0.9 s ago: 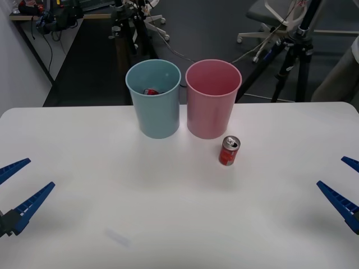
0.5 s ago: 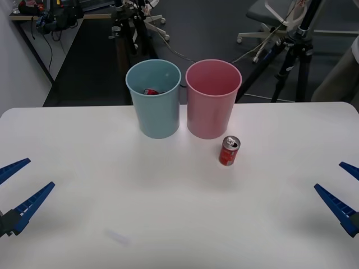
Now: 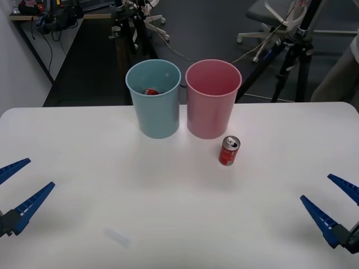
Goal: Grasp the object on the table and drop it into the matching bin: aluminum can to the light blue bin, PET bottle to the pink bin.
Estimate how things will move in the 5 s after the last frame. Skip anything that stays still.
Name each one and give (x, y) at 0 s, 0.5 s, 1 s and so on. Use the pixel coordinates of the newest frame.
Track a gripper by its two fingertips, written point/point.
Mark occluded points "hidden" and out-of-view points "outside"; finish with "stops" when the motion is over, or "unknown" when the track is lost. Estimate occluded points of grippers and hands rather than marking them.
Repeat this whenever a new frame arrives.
red aluminum soda can: (229, 151) (229, 151) (229, 151) (229, 151) (229, 151) (229, 151) (229, 151) (229, 151) (227, 152) (226, 151) (224, 146)
robot's right gripper: (307, 197)/(331, 178) (277, 199)/(305, 180) (254, 189)/(280, 173) (239, 177)/(265, 161) (224, 170)/(250, 155) (216, 163)/(241, 149) (211, 156)/(236, 142) (208, 152)/(233, 139) (218, 147)/(224, 144) (219, 146)/(221, 145) (217, 141)/(219, 140)

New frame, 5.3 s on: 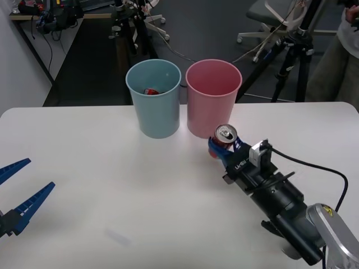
red aluminum soda can: (222, 141) (207, 110) (192, 78) (175, 52) (159, 44) (153, 48) (152, 51) (154, 70) (158, 93) stops
robot's right gripper: (214, 134)/(216, 133) (204, 111)/(206, 109) (188, 69)/(191, 68) (167, 43)/(169, 42) (152, 34)/(155, 34) (148, 45)/(151, 44) (147, 46)/(150, 46) (136, 50)/(160, 43) (130, 51)/(164, 41) (134, 53)/(168, 42) (169, 86)/(200, 69)

